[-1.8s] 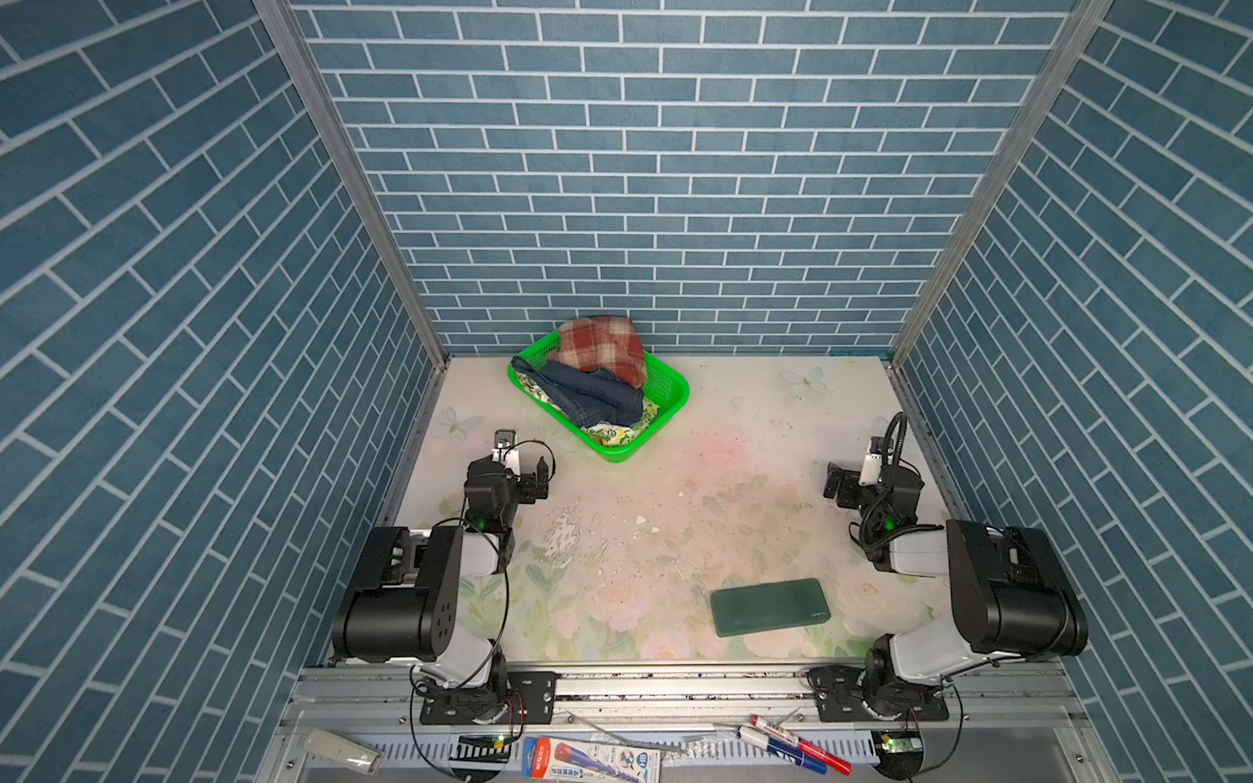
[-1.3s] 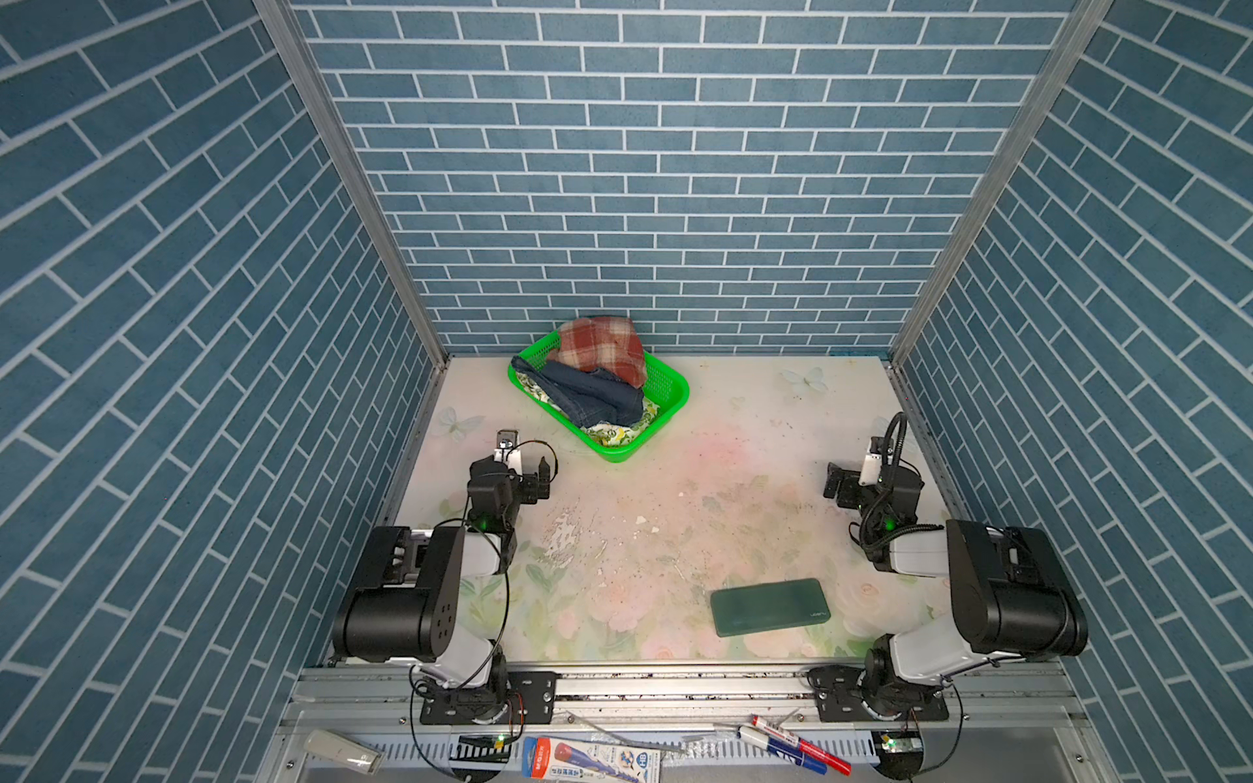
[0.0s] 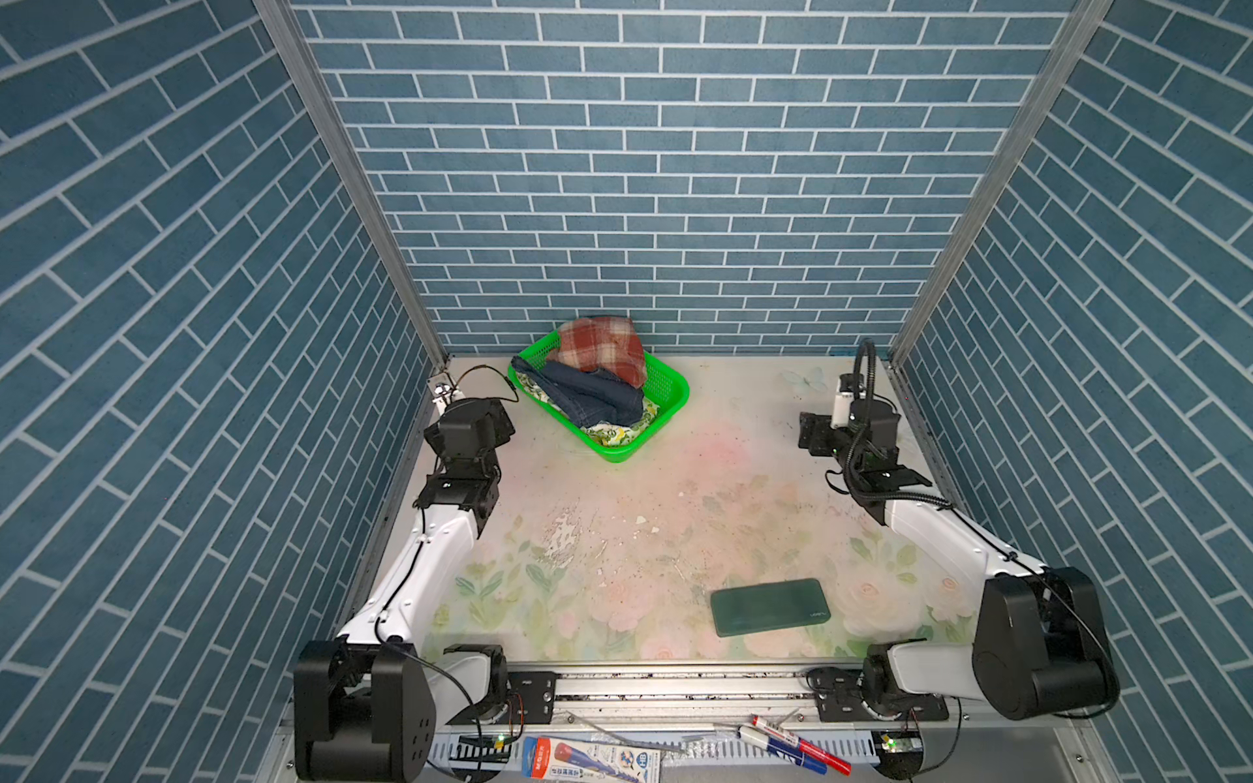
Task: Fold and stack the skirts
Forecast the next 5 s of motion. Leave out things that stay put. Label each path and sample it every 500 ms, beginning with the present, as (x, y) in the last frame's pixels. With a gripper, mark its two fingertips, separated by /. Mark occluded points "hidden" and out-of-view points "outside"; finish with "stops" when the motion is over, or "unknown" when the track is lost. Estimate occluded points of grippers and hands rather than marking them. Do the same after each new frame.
green plastic basket: (597, 395) (597, 395) (597, 395) (597, 395) (596, 394) (592, 396) (577, 408) (568, 411) (566, 411) (551, 410) (515, 407)
red plaid skirt: (601, 352) (601, 352) (601, 352) (601, 352) (599, 351) (596, 354) (589, 368) (583, 377) (582, 378) (570, 378) (542, 378)
dark denim skirt: (583, 391) (583, 391) (583, 391) (583, 391) (581, 391) (576, 393) (558, 403) (545, 407) (540, 407) (527, 403) (492, 393)
yellow floral skirt: (595, 409) (595, 409) (595, 409) (595, 409) (593, 408) (588, 410) (573, 424) (563, 428) (560, 427) (546, 426) (510, 425)
robot's left gripper: (449, 419)/(490, 402) (518, 445)/(554, 436) (538, 470)/(571, 463) (577, 451)/(609, 448) (631, 437)/(661, 440) (601, 431)/(629, 426) (529, 443)/(558, 433) (599, 417)/(630, 415) (666, 421)/(693, 420) (639, 407)/(663, 399) (577, 418)/(600, 407)
robot's right gripper: (802, 415)/(843, 417) (737, 425)/(773, 424) (735, 425)/(770, 424) (741, 423)/(776, 422) (779, 411)/(816, 415) (772, 418)/(809, 421) (769, 420)/(806, 422) (777, 421)/(815, 423) (798, 415)/(838, 420) (793, 420)/(832, 423) (783, 425)/(822, 427)

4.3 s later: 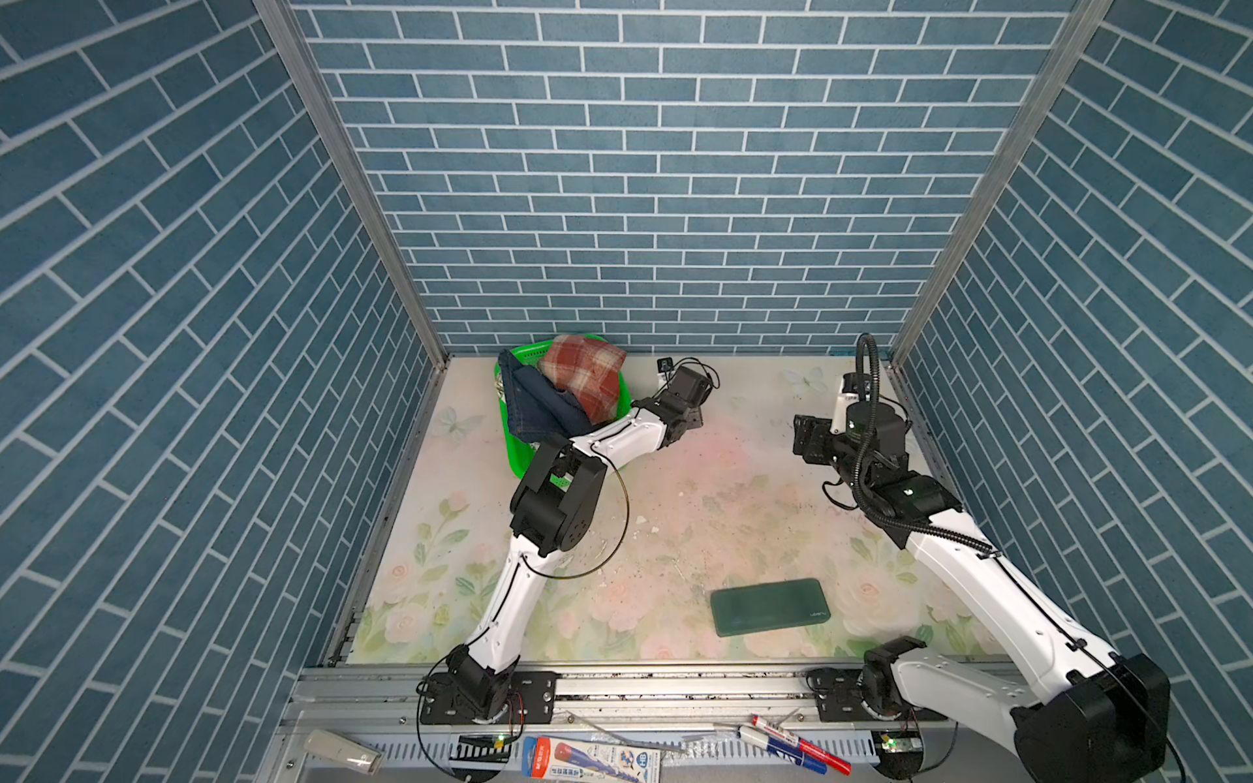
green plastic basket: (566, 411) (529, 408) (493, 406) stops
red plaid skirt: (582, 378) (553, 378) (525, 378) (519, 378) (519, 378) (519, 378) (554, 364) (677, 383) (697, 458) stops
dark denim skirt: (540, 407) (506, 397) (471, 388) (464, 386) (464, 386) (464, 386) (467, 386) (480, 390) stops
yellow floral skirt: (560, 427) (524, 426) (489, 425) stops
robot's left gripper: (663, 411)/(688, 406) (599, 414)/(623, 405) (565, 419)/(590, 408) (601, 420)/(632, 416) (528, 393)/(561, 390) (525, 376)/(526, 376) (529, 327)/(530, 327) (643, 324)/(644, 324) (624, 415)/(654, 415) (614, 468)/(641, 470) (687, 520)/(710, 541)
robot's right gripper: (796, 418)/(836, 422) (786, 424)/(825, 427) (781, 425)/(820, 427) (779, 428)/(818, 429) (757, 430)/(794, 429) (738, 437)/(775, 433) (761, 403)/(797, 403) (810, 380)/(847, 386) (790, 425)/(826, 429) (735, 487)/(767, 483) (798, 454)/(830, 463)

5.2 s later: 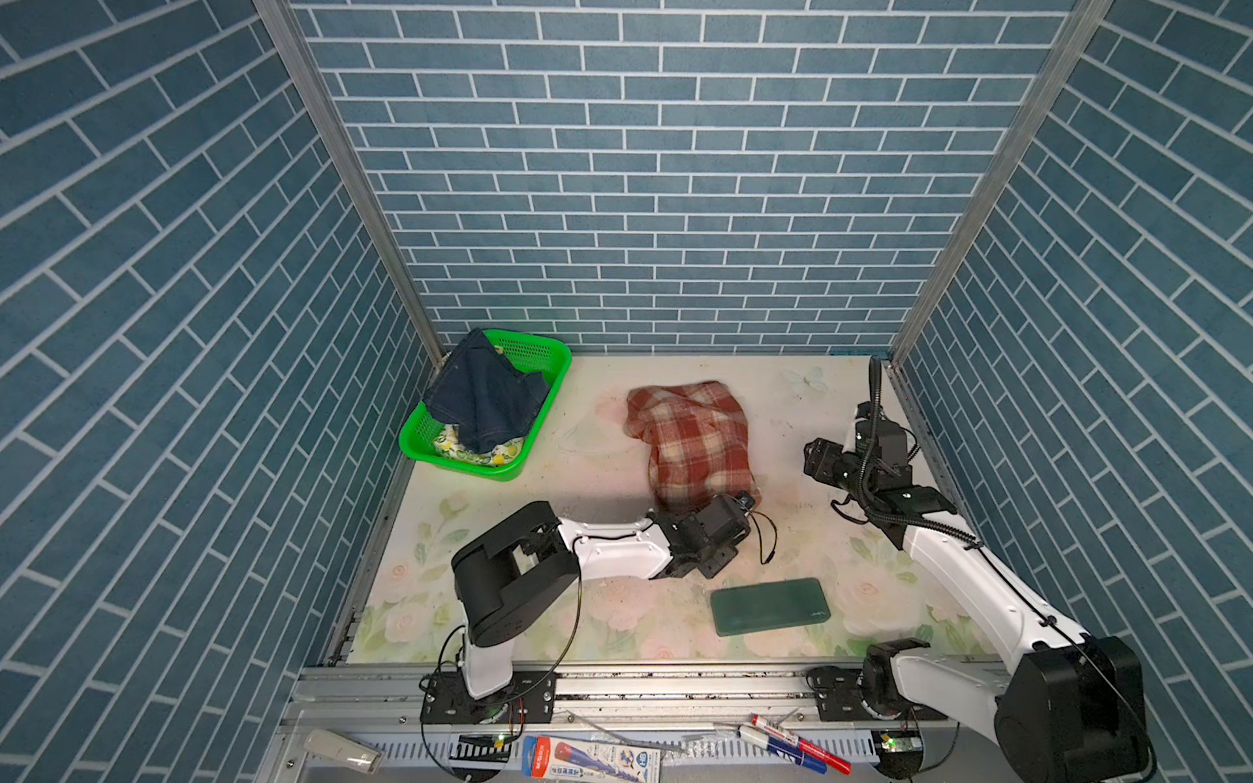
red plaid skirt: (697, 456) (693, 448) (687, 439) (681, 431) (680, 423) (682, 413) (683, 405) (683, 401) (687, 393) (703, 363) (725, 364)
robot's left gripper: (705, 528)/(725, 551) (725, 539)/(726, 540) (688, 478)/(690, 479) (663, 439)/(665, 439) (671, 394)/(672, 394) (677, 361)/(678, 361) (680, 351)/(682, 351) (679, 353)/(681, 353) (643, 323)/(645, 323) (637, 285)/(639, 285) (640, 292)/(642, 292)
robot's right gripper: (807, 448)/(839, 459) (811, 451)/(843, 462) (779, 461)/(811, 466) (727, 477)/(752, 472) (710, 474)/(737, 467) (704, 466)/(736, 458) (701, 461)/(735, 455) (728, 437)/(729, 437) (790, 394)/(792, 394) (810, 328)/(811, 328) (848, 324)/(849, 324)

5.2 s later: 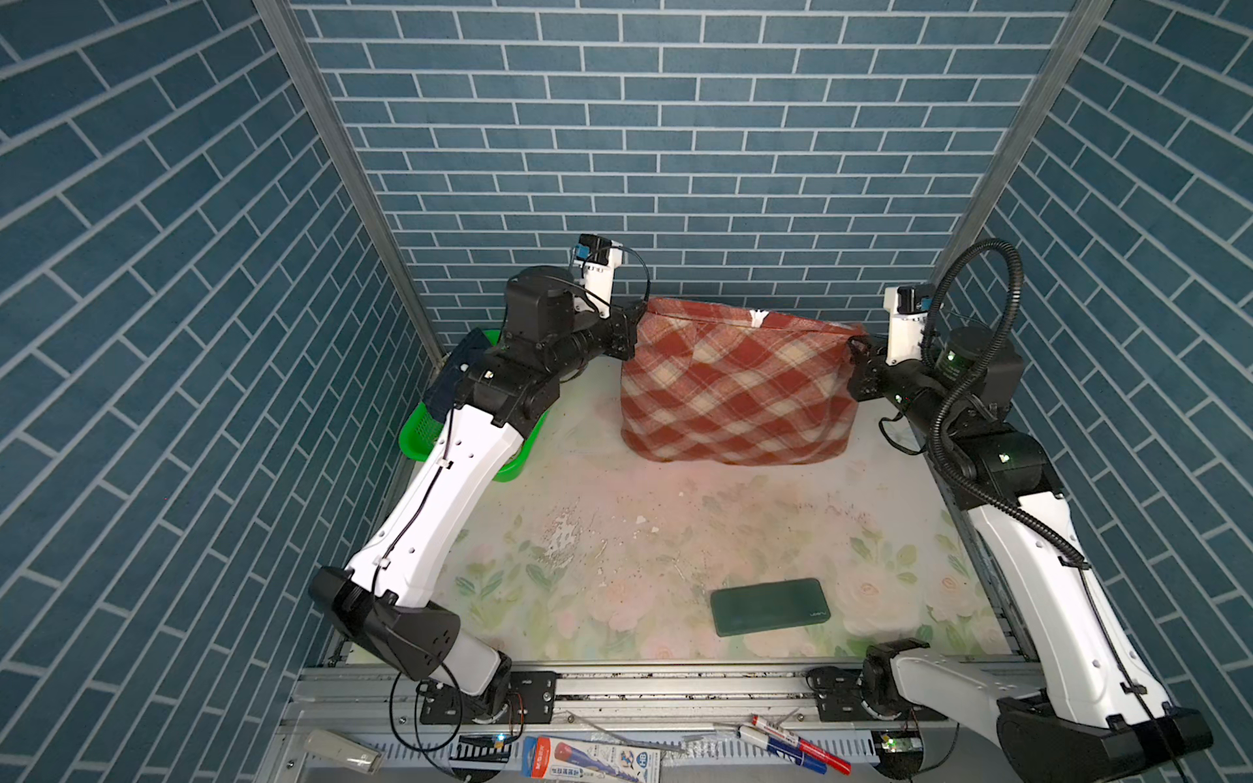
red plaid skirt: (738, 384) (730, 361) (720, 388) (709, 428) (705, 444) (705, 444) (701, 450) (699, 450) (677, 444) (669, 444) (664, 444)
robot's left gripper: (639, 302)/(641, 302) (644, 264)/(645, 264) (637, 355)/(638, 355) (598, 478)/(620, 473) (598, 475)/(625, 472) (606, 499)/(619, 498) (614, 514)/(622, 513) (626, 515)/(634, 514) stops
robot's right gripper: (855, 335)/(857, 335) (830, 299)/(832, 298) (825, 378)/(827, 378) (797, 476)/(831, 491) (793, 490)/(813, 505) (794, 506)/(794, 506) (803, 502)/(804, 502) (781, 472)/(782, 472) (717, 457)/(718, 457) (666, 479)/(667, 479) (647, 477)/(647, 477)

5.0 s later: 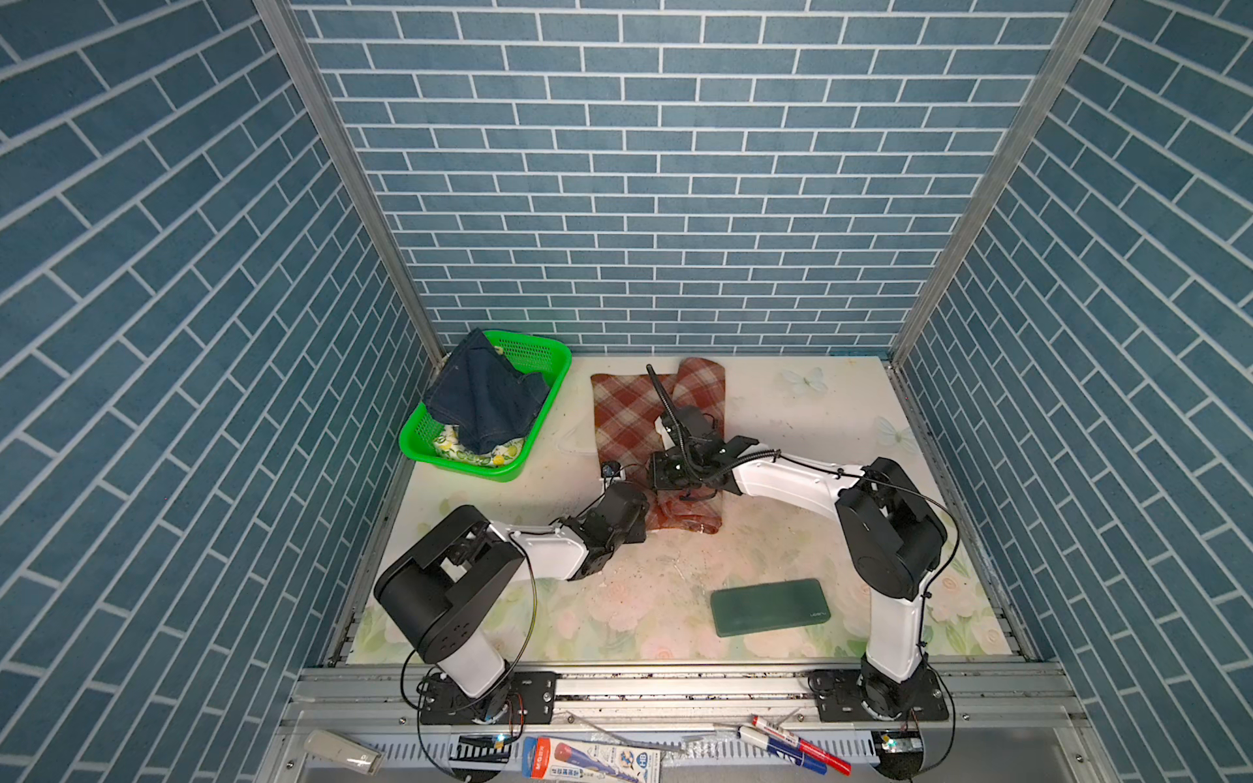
red plaid skirt: (664, 444) (660, 445) (666, 447) (676, 450) (686, 452) (690, 452) (693, 451) (697, 450) (700, 450) stops
robot's left gripper: (628, 515)/(633, 515) (628, 515)/(633, 515) (650, 520)/(654, 521) (705, 537)/(733, 549) (630, 494)/(654, 496) (609, 483)/(632, 480) stops
robot's right gripper: (647, 477)/(647, 477) (637, 480)/(644, 480) (706, 421)/(726, 429) (771, 412)/(803, 422) (710, 455)/(743, 450) (680, 445)/(711, 436) (696, 435)/(697, 435) (744, 407)/(764, 416) (733, 419)/(760, 419) (743, 432)/(743, 432) (802, 418)/(827, 421)

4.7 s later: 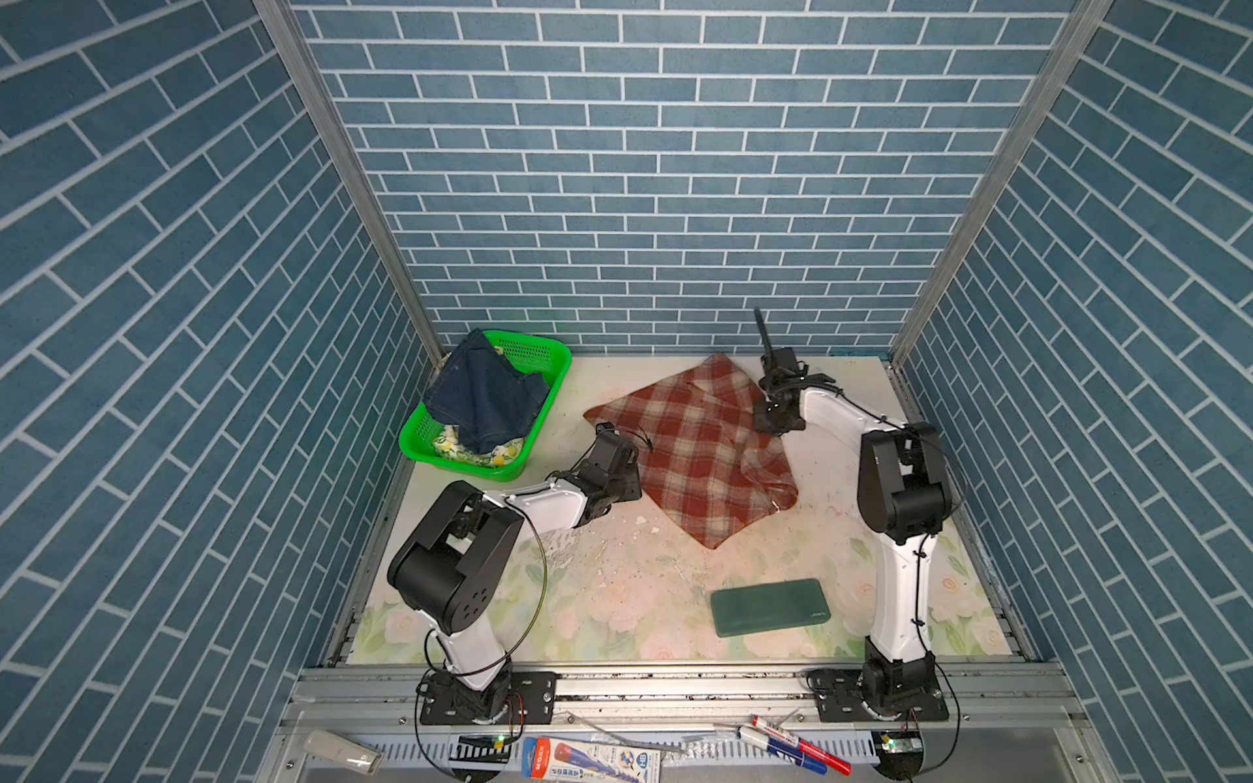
robot's left gripper: (616, 480)/(637, 477) (615, 482)/(636, 479) (618, 476)/(638, 473) (617, 478)/(638, 475) (618, 478)/(639, 475) (619, 478)/(636, 475) (606, 480)/(620, 477) (597, 484)/(610, 480) (593, 487)/(607, 482) (614, 483)/(629, 481) (653, 502)/(668, 504)
robot's right gripper: (770, 423)/(772, 423) (798, 418)/(826, 422) (743, 404)/(770, 397) (727, 399)/(747, 386) (711, 390)/(724, 376) (714, 378)/(715, 377) (695, 341)/(696, 340) (644, 374)/(645, 373) (635, 387)/(661, 375) (728, 425)/(755, 423) (733, 439)/(758, 439)

